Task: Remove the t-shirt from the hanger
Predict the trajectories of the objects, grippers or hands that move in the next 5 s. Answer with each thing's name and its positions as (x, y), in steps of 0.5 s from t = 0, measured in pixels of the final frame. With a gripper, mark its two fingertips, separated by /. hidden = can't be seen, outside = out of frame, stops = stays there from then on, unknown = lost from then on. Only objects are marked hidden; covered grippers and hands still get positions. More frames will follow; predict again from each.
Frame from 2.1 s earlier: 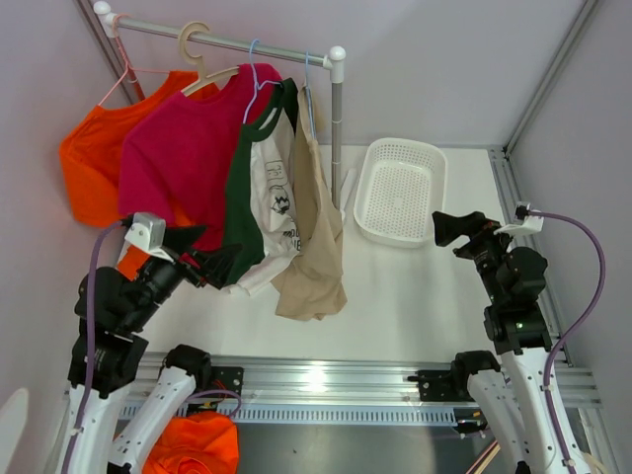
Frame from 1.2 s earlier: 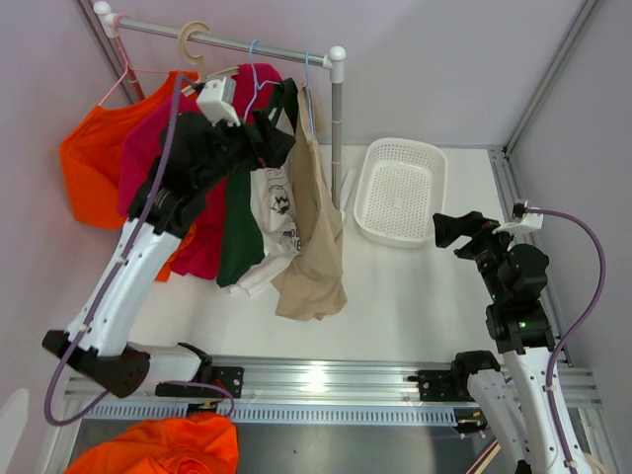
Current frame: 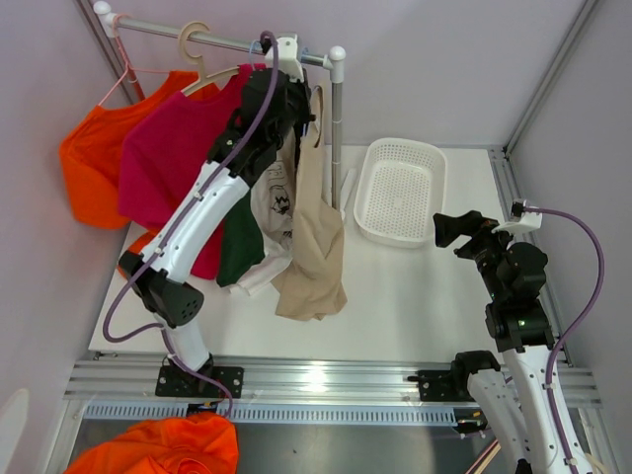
beige t-shirt: (314, 230) (311, 213) (297, 218) (306, 236) (307, 234) (307, 234) (311, 243) (314, 254) (320, 267) (321, 251) (326, 232)
light blue wire hanger: (307, 121) hidden hidden hidden (293, 143) (295, 145) (291, 129) (291, 127) (285, 133) (257, 187) (203, 214)
robot's left gripper: (310, 92)/(310, 92) (318, 79)/(318, 79) (259, 105)/(259, 105) (270, 116)/(270, 116) (285, 113)/(285, 113) (290, 116)/(290, 116) (277, 89)/(277, 89) (276, 82)/(276, 82) (263, 74)/(263, 74) (267, 126)/(267, 126) (214, 147)/(214, 147)
robot's right gripper: (436, 214)/(467, 221) (437, 214)/(467, 221) (424, 217)/(454, 219) (374, 251)/(395, 231) (327, 277)/(342, 247) (324, 253)/(324, 253) (335, 293)/(335, 293) (341, 323)/(341, 323) (348, 326)/(348, 326) (344, 253)/(344, 253) (375, 148)/(375, 148)

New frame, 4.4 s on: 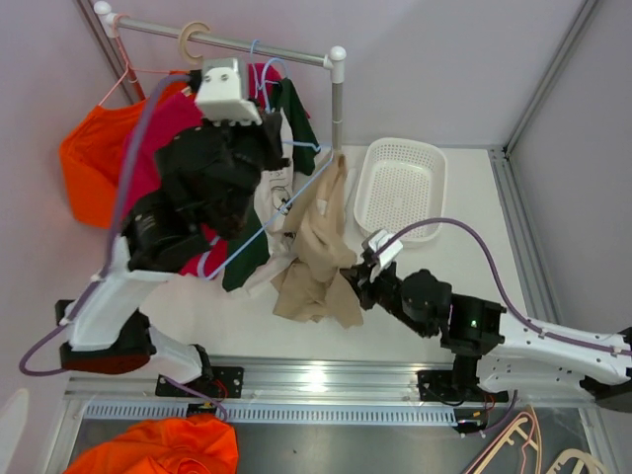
beige t-shirt: (320, 255) (325, 236) (345, 192) (384, 140) (406, 153) (406, 187) stops
light blue wire hanger: (269, 182) (214, 208) (218, 209) (237, 200) (245, 189) (245, 178) (257, 164) (278, 139) (295, 128) (310, 130) (316, 133)
green and white t-shirt: (266, 196) (265, 192) (267, 190) (270, 186) stops
robot's left gripper: (277, 114)/(277, 114) (216, 148)/(216, 148) (232, 156)/(232, 156) (247, 152)/(247, 152) (252, 142)/(252, 142) (251, 125)/(251, 125) (262, 114)/(262, 114) (289, 86)/(289, 86) (310, 82)/(310, 82) (267, 77)/(293, 78) (227, 65)/(253, 66)
robot's right gripper: (341, 268)/(341, 268) (374, 183)/(374, 183) (411, 58)/(411, 58) outside (441, 11)/(441, 11) (408, 169)/(412, 171) (395, 158)/(430, 168) stops

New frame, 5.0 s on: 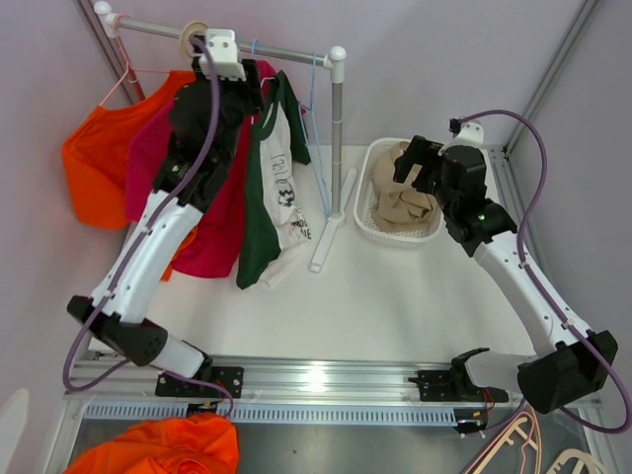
green and white t-shirt: (273, 184) (273, 184) (280, 176) (271, 172) (254, 186) (266, 223) (264, 225) (266, 248) (268, 256) (259, 251) (261, 260)
light blue wire hanger: (262, 109) (262, 109) (269, 105) (248, 97) (217, 111) hidden hidden (243, 170) (242, 167) (230, 166) (211, 160)
robot's left gripper: (232, 69)/(257, 71) (255, 89)/(262, 89) (268, 84)/(268, 84) (245, 75)/(245, 75) (214, 97)/(214, 97) (223, 132)/(223, 132) (221, 137)/(221, 137) (205, 126)/(205, 126) (222, 124)/(222, 124) (203, 112)/(203, 112) (200, 109)/(200, 109)
robot's right gripper: (398, 160)/(433, 169) (398, 160)/(434, 168) (401, 159)/(436, 167) (399, 160)/(434, 168) (376, 178)/(411, 176) (304, 268)/(327, 232) (267, 279)/(281, 255) (277, 296)/(277, 296) (285, 330)/(285, 330) (263, 333)/(263, 333) (271, 338)/(271, 338)

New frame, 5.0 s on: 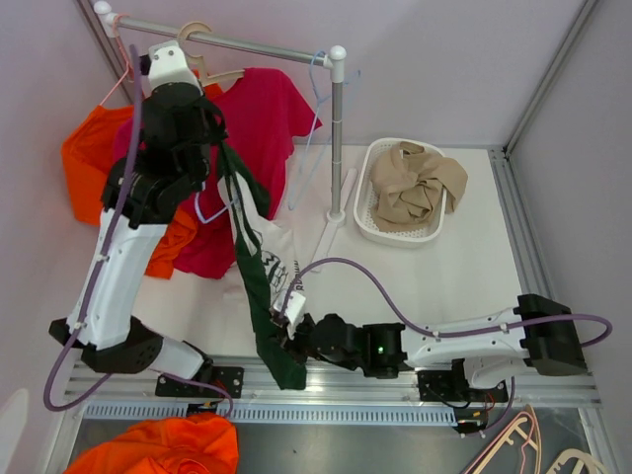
green and white t-shirt: (261, 261) (273, 276) (274, 276) (284, 291) (337, 245) (409, 174) (424, 127) (405, 164) (394, 195) stops
light blue wire hanger: (209, 160) (193, 237) (159, 253) (153, 246) (170, 219) (190, 183) (212, 156) (228, 142) (243, 132) (257, 125) (266, 116)
robot's left gripper: (202, 111)/(202, 111) (186, 181)/(186, 181) (139, 197)/(139, 197) (132, 188)/(132, 188) (147, 165)/(147, 165) (171, 121)/(171, 121) (190, 100)/(190, 100) (221, 89)/(221, 89) (236, 78)/(236, 78) (258, 76)/(258, 76) (271, 71)/(271, 71)
robot's right gripper: (270, 335)/(270, 335) (278, 282)/(279, 281) (249, 303)/(273, 280) (282, 312)/(283, 311) (371, 200)/(373, 199) (420, 101)/(422, 101) (460, 27)/(462, 28) (404, 150)/(404, 151) (400, 207)/(401, 207) (396, 208)/(406, 210) (404, 173)/(423, 177)

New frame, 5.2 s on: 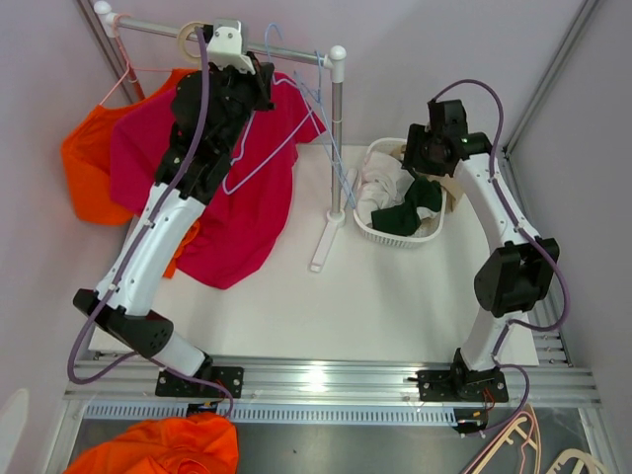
light blue wire hanger: (323, 128) (319, 128) (316, 128) (308, 124) (313, 121) stops
light blue wire hanger: (269, 113) (279, 113) (282, 120) stops
robot's left gripper: (271, 65)/(271, 65) (284, 69)/(284, 69) (295, 84)/(295, 84) (288, 83)/(292, 84) (256, 72)/(294, 80) (156, 66)/(204, 71) (168, 71)/(206, 78) (173, 53)/(207, 59) (197, 58)/(201, 59) (203, 59)/(203, 59) (194, 37)/(194, 37)
robot's right gripper: (404, 167)/(423, 170) (407, 147)/(428, 151) (405, 150)/(425, 153) (402, 153)/(423, 156) (400, 153)/(421, 157) (394, 151)/(415, 154) (394, 130)/(416, 132) (396, 133)/(417, 136) stops

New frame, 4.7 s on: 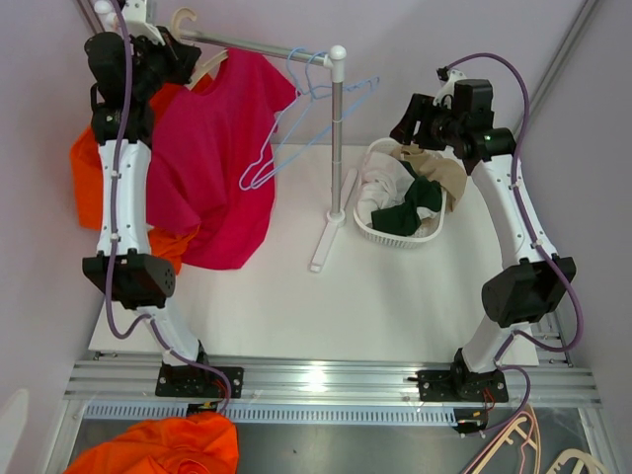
light blue wire hanger: (282, 123) (282, 123) (282, 123) (282, 123) (282, 123) (282, 123) (282, 123) (282, 123) (294, 125) (306, 125) (307, 126)
magenta t-shirt: (218, 158) (220, 170) (222, 182) (220, 212) (223, 224) (235, 235) (251, 247) (244, 229) (248, 251) (262, 279) (261, 281)
cream plastic hanger: (197, 76) (189, 93) (181, 110) hidden hidden hidden (229, 158) (192, 183) (175, 253) (168, 304) (159, 292)
robot's left gripper: (199, 50)/(199, 50) (189, 39)/(189, 39) (175, 80)/(175, 80) (156, 116)/(156, 116) (173, 118)/(173, 118) (181, 116)/(181, 116) (198, 92)/(198, 92) (182, 87)/(182, 87) (194, 194)/(194, 194) (184, 238)/(184, 238) (150, 226)/(150, 226)
robot's right gripper: (393, 134)/(414, 137) (394, 136)/(414, 140) (361, 162)/(379, 156) (263, 274)/(278, 247) (221, 295)/(233, 266) (251, 282)/(251, 282) (300, 323)/(300, 323) (282, 306)/(282, 306) (276, 263)/(276, 263) (293, 280)/(293, 280) (274, 290)/(298, 271)

